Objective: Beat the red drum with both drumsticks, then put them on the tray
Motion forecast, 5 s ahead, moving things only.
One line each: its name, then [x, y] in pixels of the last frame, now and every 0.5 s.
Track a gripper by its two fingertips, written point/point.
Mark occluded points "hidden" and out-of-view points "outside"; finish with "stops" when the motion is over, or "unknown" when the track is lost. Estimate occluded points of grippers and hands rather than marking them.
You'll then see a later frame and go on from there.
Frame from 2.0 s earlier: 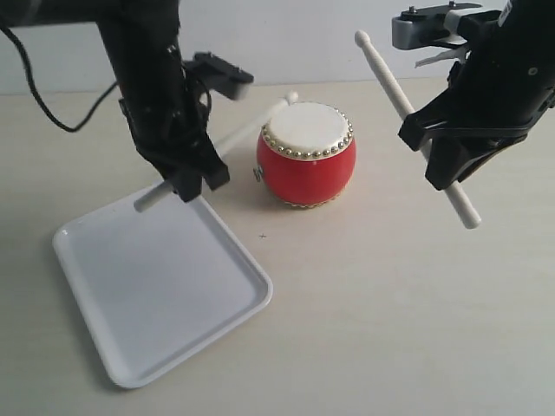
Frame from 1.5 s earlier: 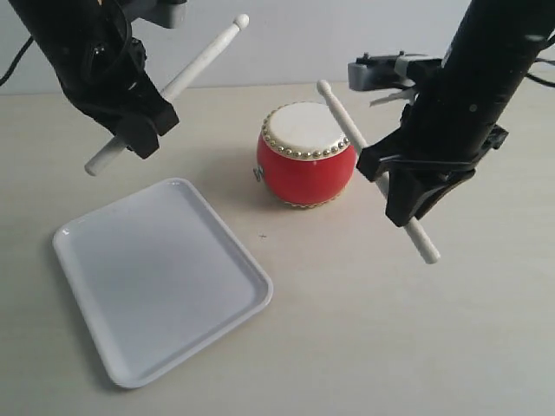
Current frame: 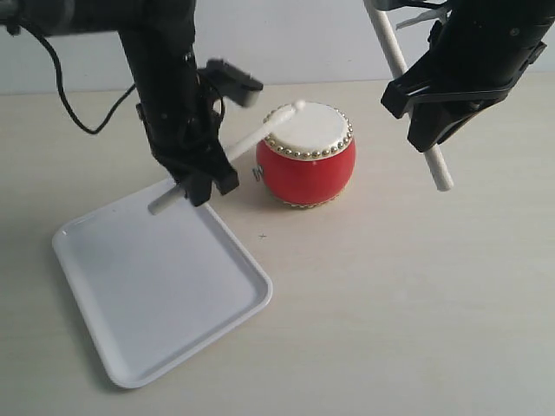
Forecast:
white wooden drumstick: [403, 76] [386, 149] [374, 202] [377, 169] [380, 137] [357, 129] [236, 193] [215, 211] [194, 230] [188, 224] [186, 224]
white wooden drumstick: [226, 157] [193, 104] [169, 66] [182, 84] [195, 102] [161, 110] hidden hidden hidden hidden hidden
robot's left gripper: [195, 198]/[204, 205] [158, 142]/[167, 150] [147, 122]/[157, 129] [189, 185]/[198, 192] [196, 224]/[204, 231] [154, 158]/[164, 163] outside outside outside outside outside
robot's right gripper: [416, 145]/[429, 139] [386, 157]/[400, 153] [386, 247]/[399, 243] [415, 179]/[428, 173] [416, 176]/[429, 170] [368, 186]/[381, 182] [258, 253]/[270, 245] [226, 264]/[235, 253] [232, 277]/[240, 266] [222, 272]/[231, 261] [222, 272]/[231, 261]

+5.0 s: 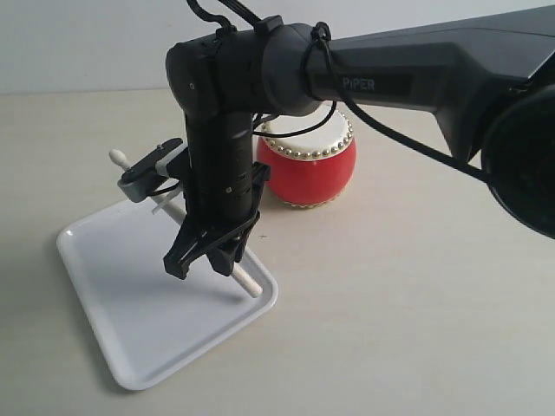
white wooden drumstick: [186, 224] [185, 246] [185, 260] stops
white wooden drumstick: hidden hidden hidden [3, 277] [30, 266] [48, 242] [52, 236] [53, 235] [52, 232] [53, 229] [56, 211]
robot's left gripper: outside outside outside [5, 228]/[19, 228] [88, 280]/[96, 280] [122, 269]/[128, 270] [127, 264]/[132, 265] [127, 264]/[133, 266] [127, 259]/[132, 262] [128, 254]/[133, 256] [125, 250]/[137, 256]
robot's right gripper: [222, 272]/[231, 261] [222, 272]/[231, 260] [217, 278]/[236, 255] [216, 193]/[240, 174] [156, 180]/[188, 168] [65, 190]/[110, 173] [7, 211]/[65, 183] [1, 211]/[59, 189] outside/[38, 191] [4, 209]/[26, 201] [11, 204]/[30, 196]

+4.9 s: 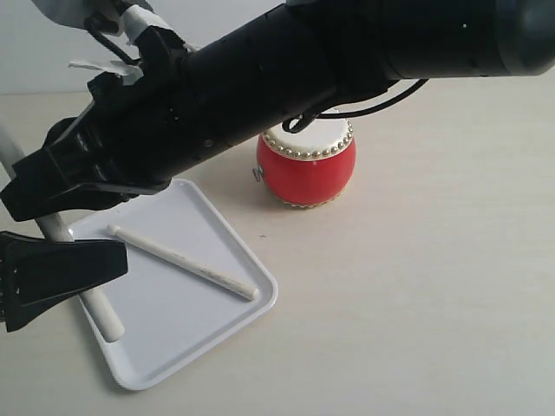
white wooden drumstick: [53, 227] [142, 120] [175, 159] [169, 237] [167, 271] [168, 272] [165, 280] stops
robot's left gripper: [127, 253]/[134, 256] [120, 237]/[139, 246] [67, 190]/[68, 190] outside outside outside outside outside outside outside outside
robot's right gripper: [7, 207]/[26, 199] [118, 110]/[133, 108] [216, 193]/[226, 185] [161, 247]/[170, 237] [162, 281]/[171, 271] [164, 280]/[173, 270] [164, 276]/[178, 259] [228, 141]/[228, 141] [379, 78]/[379, 78] [477, 32]/[477, 32] [477, 29]/[477, 28]

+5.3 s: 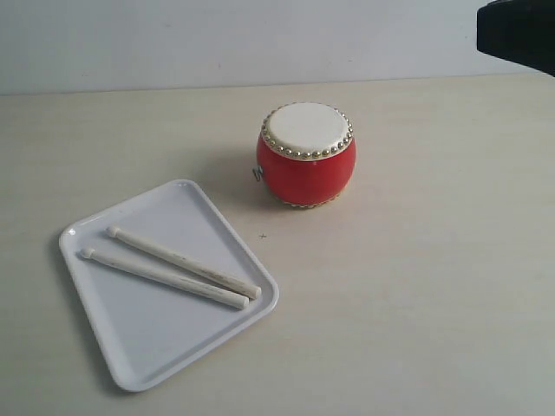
robot's right gripper: [477, 29]/[477, 28] [476, 29]/[477, 28] [476, 29]/[477, 28] [476, 29]/[477, 28] outside outside outside outside stops

